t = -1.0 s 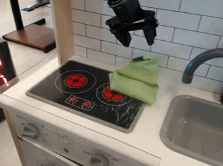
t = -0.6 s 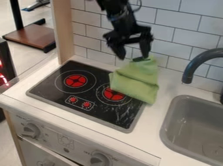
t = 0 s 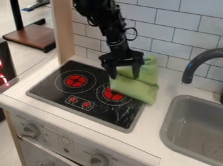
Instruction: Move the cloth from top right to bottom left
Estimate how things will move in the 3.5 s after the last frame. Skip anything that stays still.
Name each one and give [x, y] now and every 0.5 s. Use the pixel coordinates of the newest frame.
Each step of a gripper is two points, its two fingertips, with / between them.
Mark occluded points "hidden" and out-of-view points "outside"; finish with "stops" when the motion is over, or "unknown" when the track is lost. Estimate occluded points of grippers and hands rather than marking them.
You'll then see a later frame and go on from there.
green cloth: [137, 80] [136, 80] [136, 80] [131, 79] [118, 77] [92, 76] [69, 78] [65, 79]
black robot gripper: [114, 79]/[136, 78] [113, 85]/[135, 85] [113, 88]/[134, 89] [107, 88]/[129, 88] [94, 87]/[116, 87] [68, 89]/[90, 86] [45, 93]/[69, 88] [43, 93]/[67, 87]

